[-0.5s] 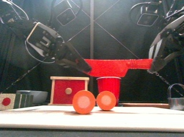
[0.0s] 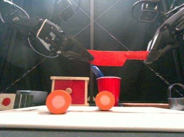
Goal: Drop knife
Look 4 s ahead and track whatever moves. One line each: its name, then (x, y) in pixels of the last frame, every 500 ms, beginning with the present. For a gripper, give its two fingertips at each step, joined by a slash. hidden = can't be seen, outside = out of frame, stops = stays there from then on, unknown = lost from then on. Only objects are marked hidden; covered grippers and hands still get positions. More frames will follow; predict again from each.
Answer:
red plastic knife: (116, 57) (125, 60) (135, 63) (149, 71) (166, 86) (164, 90) (163, 92) (166, 100) (168, 104)
orange toy carrot piece: (59, 102) (67, 102) (75, 102) (86, 102) (101, 103) (84, 102) (82, 102) (90, 102) (95, 103)
left gripper: (94, 58)/(92, 61) (93, 54)/(91, 58) (92, 50)/(91, 55) (92, 47)/(91, 53) (92, 46)/(91, 51) (91, 47)/(90, 53) (88, 52)/(87, 57) (88, 50)/(87, 56) (87, 49)/(87, 55)
right gripper: (147, 63)/(145, 59) (156, 61)/(156, 57) (165, 58)/(166, 54) (177, 58)/(179, 54) (183, 65)/(183, 61) (183, 72)/(183, 67) (183, 77)/(183, 80) (183, 76)/(183, 76) (183, 76)/(183, 73)

